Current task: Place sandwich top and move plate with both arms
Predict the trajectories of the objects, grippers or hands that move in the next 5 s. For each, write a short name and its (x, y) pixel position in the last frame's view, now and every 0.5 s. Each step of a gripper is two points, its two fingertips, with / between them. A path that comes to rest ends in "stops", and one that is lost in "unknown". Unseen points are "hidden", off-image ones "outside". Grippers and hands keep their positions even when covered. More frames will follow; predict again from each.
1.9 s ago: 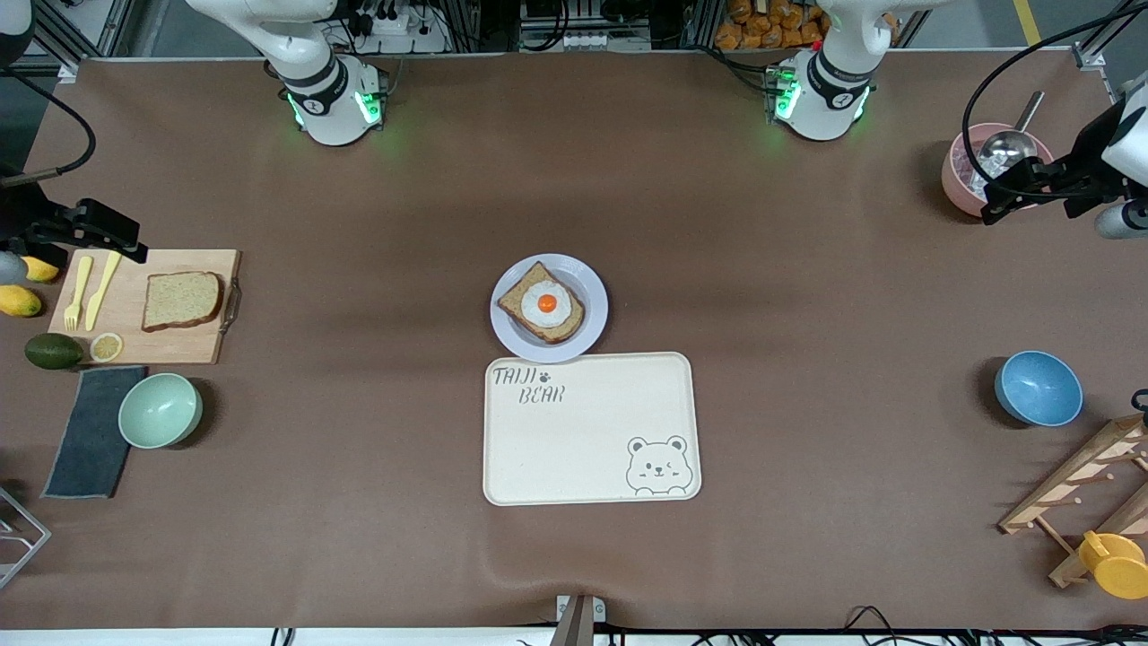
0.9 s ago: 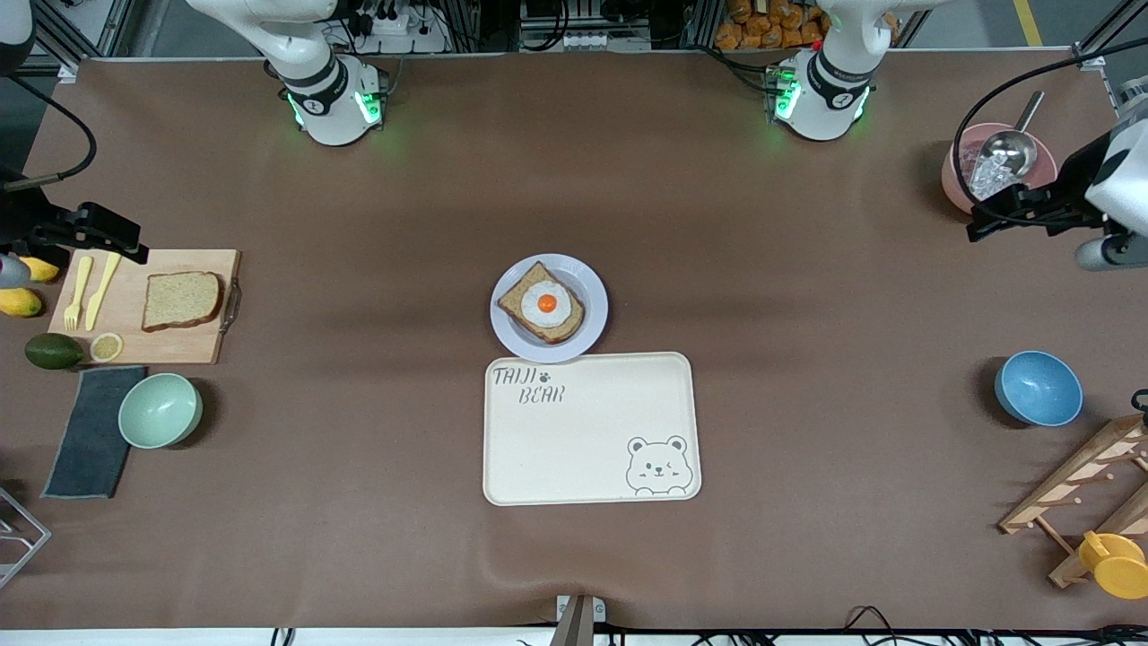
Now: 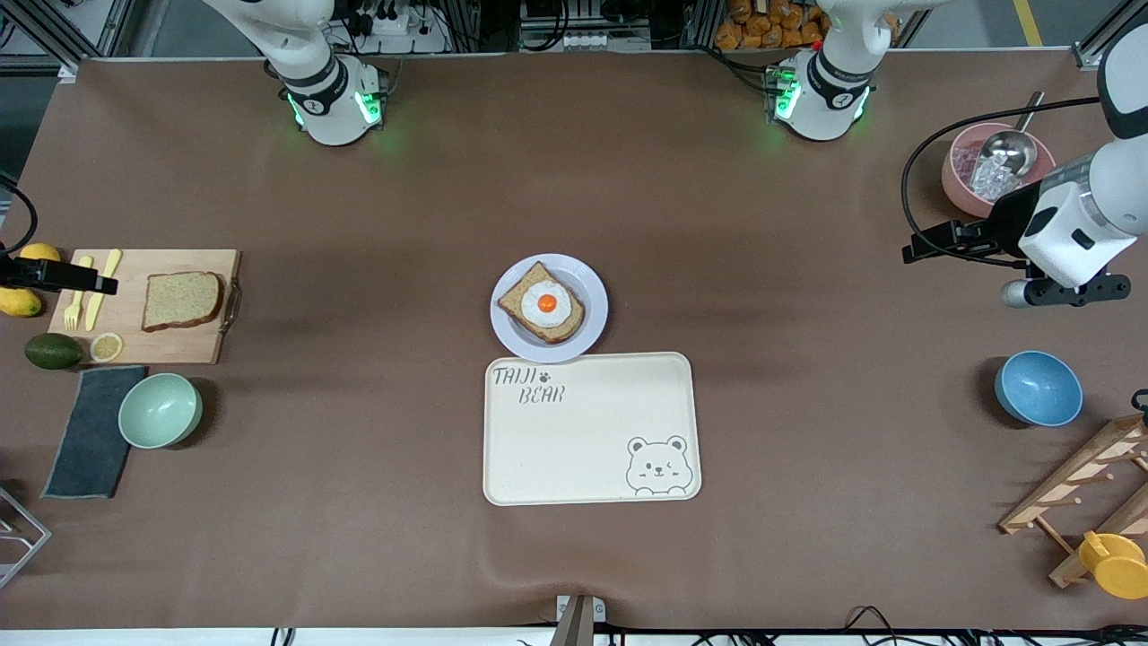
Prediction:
robot's left gripper: (907, 257)/(963, 254) (897, 263)/(953, 261) (870, 273)/(924, 273) (859, 280)/(911, 279) stops
robot's right gripper: (63, 285)/(114, 287) (82, 288)/(124, 288) (86, 293)/(123, 291) (95, 307)/(129, 302) (112, 314)/(140, 307) (128, 315)/(149, 309) (137, 314)/(151, 308) stops

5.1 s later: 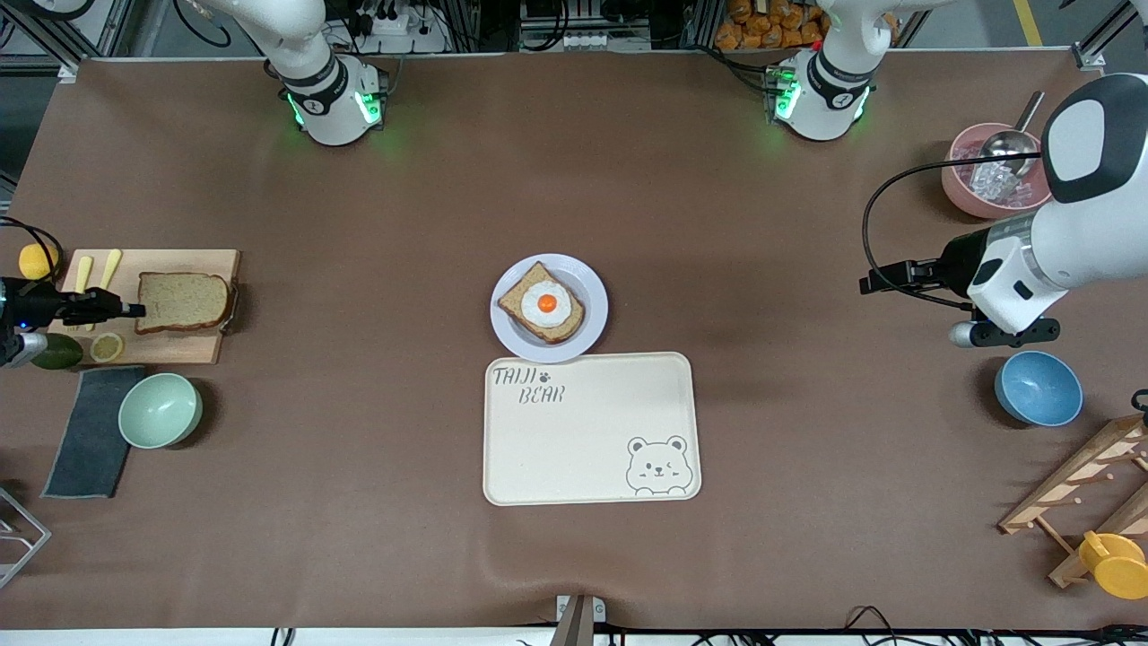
plain bread slice: (183, 301) (226, 309) (276, 316) (351, 314) (442, 317) (522, 310) (532, 305) (538, 299) stops
robot's left gripper: (863, 288)/(914, 285) (863, 288)/(914, 286) (866, 289)/(916, 286) (866, 289)/(917, 286) (866, 289)/(917, 286) (873, 290)/(923, 287) (874, 291)/(923, 288) (880, 292)/(930, 290) (882, 292)/(932, 291) (858, 297)/(904, 294) (803, 299)/(839, 295)
robot's right gripper: (142, 312)/(143, 311) (176, 320)/(177, 319) (242, 330)/(243, 330) (317, 328)/(318, 328) (407, 330)/(408, 330) (489, 316)/(491, 316) (495, 311)/(497, 311) (505, 302)/(506, 302) (501, 302)/(511, 301) (488, 304)/(515, 302) (460, 315)/(488, 314)

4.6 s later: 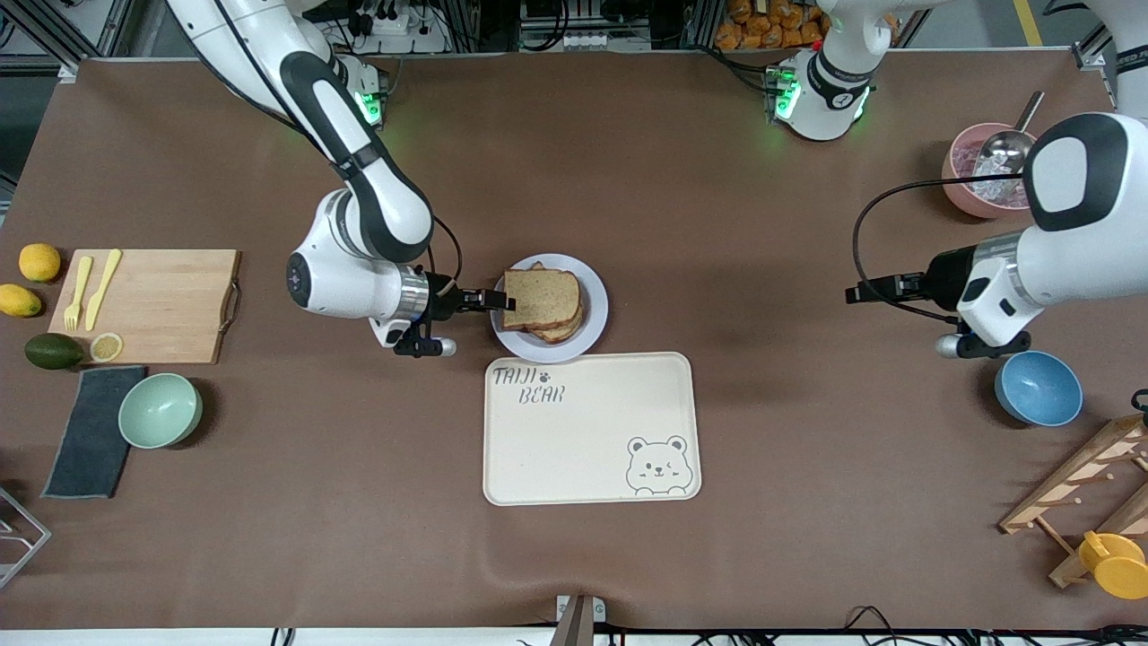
robot's left gripper: (847, 298)/(891, 295) (784, 298)/(817, 294) (716, 285)/(740, 282) (672, 297)/(689, 298) (645, 298)/(660, 303) (628, 300)/(641, 306) (605, 302)/(616, 309) (601, 303)/(611, 309) (593, 299)/(600, 304) (593, 304)/(593, 305) (590, 314)/(590, 314)
robot's right gripper: (487, 305)/(514, 304) (444, 319)/(473, 317) (336, 332)/(370, 330) (213, 353)/(262, 343) (74, 291)/(145, 277) (27, 241)/(104, 229) (67, 262)/(139, 250) (73, 266)/(145, 253) stops

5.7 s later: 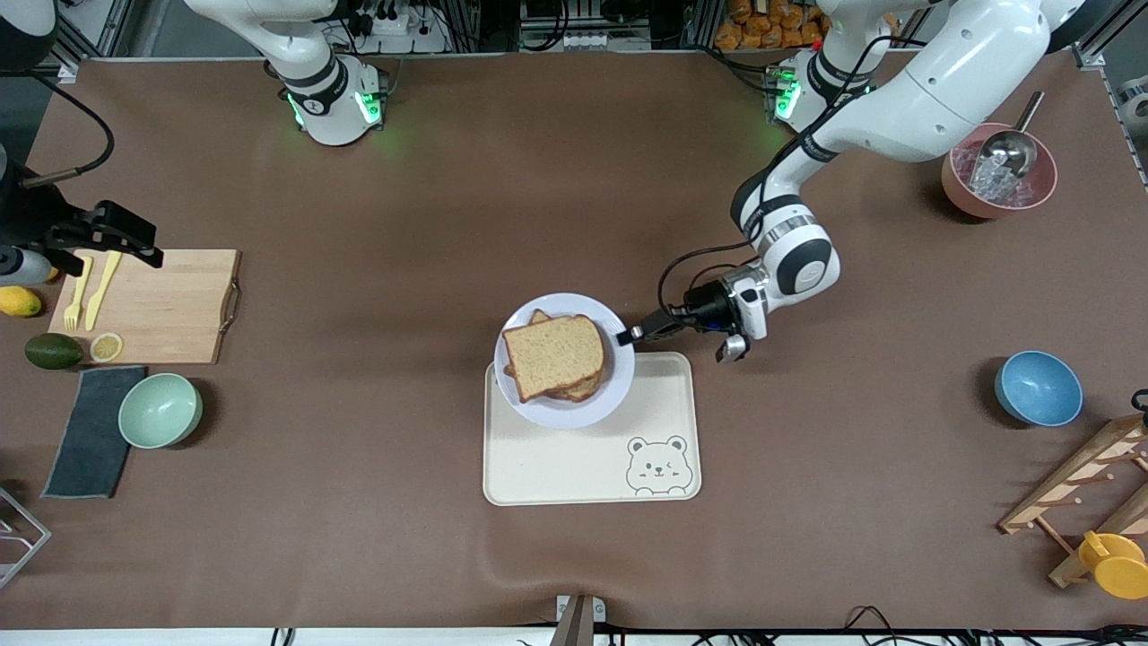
plain bread slice: (554, 355) (580, 378) (606, 401) (609, 416) (601, 419) stops
round lavender plate: (563, 361) (591, 384) (618, 407) (622, 420) (613, 422) stops
bread slice with fried egg: (558, 357) (584, 379) (610, 402) (614, 416) (606, 419) stops
robot's left gripper: (617, 341)/(617, 341) (653, 370)/(653, 370) (674, 392)/(674, 392) (673, 408)/(673, 408) (664, 413)/(664, 413) (655, 410)/(656, 410) (662, 419)/(669, 420) (669, 418)/(680, 416) (699, 416)/(722, 415) (801, 392)/(836, 398) (910, 351)/(967, 362)

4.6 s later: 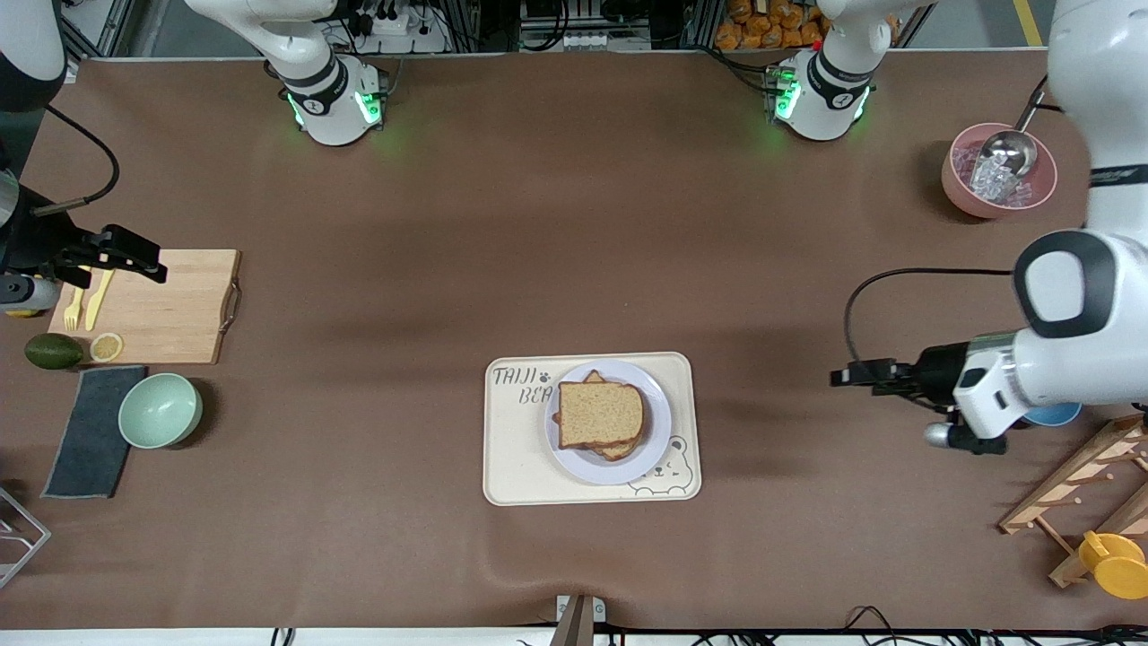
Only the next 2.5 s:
robot's left gripper: (832, 380)/(869, 389) (933, 338)/(996, 349) (1002, 272)/(1079, 279) (998, 244)/(1077, 242) (1012, 237)/(1091, 230) (1008, 237)/(1086, 231)

